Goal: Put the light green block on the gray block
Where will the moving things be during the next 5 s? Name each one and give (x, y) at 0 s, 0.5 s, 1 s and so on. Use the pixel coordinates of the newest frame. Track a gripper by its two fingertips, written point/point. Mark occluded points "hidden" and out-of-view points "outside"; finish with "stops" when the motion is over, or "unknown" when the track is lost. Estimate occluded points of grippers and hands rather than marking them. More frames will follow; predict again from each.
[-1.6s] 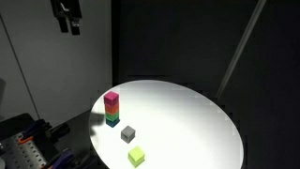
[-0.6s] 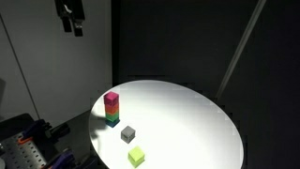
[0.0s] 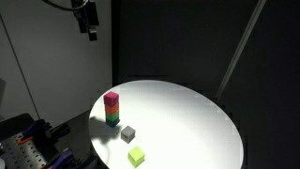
gripper: (92, 41)/(84, 34) (104, 56)/(97, 47) (113, 77)/(108, 65) (123, 96)/(117, 83) (127, 108)/(120, 95) (127, 108)/(120, 95) (129, 115)/(122, 102) (132, 129)/(126, 114) (133, 148)/(129, 130) (139, 158)/(134, 140) (139, 161)/(135, 143)

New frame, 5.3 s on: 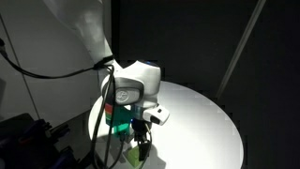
gripper: (141, 160)/(136, 142) (141, 160)/(136, 142) (142, 156)/(136, 139) (142, 155)/(134, 138) (143, 157)/(133, 141) (143, 157)/(132, 142) (143, 158)/(132, 143) (143, 162)/(133, 146) (142, 164)/(133, 149) (142, 165)/(137, 156) (145, 163)/(140, 154)

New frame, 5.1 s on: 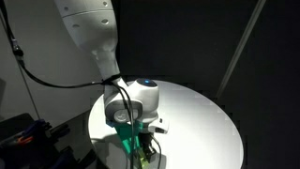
light green block: (142, 158) (142, 152) (141, 144) (138, 138) (136, 134) (133, 130) (131, 127) (130, 126) (129, 126) stops
gripper: (146, 161)/(141, 153) (148, 156)/(143, 147) (145, 147)/(139, 139) (142, 141)/(137, 134) (140, 137)/(134, 130) (137, 132)/(130, 127) (135, 129)/(128, 124) (133, 127)/(127, 122) (133, 128)/(127, 123) stops

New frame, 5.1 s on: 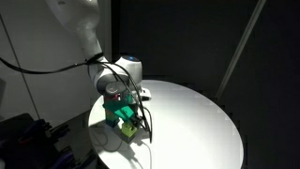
gripper: (133, 130)/(126, 126) (133, 131)/(125, 126) (136, 132)/(123, 124) (137, 130)/(124, 121) (137, 125)/(124, 117) (138, 120)/(124, 111) (136, 117)/(122, 108) (130, 118)/(114, 108) (126, 108)/(111, 98) (120, 97)/(106, 89) (111, 89)/(97, 83)

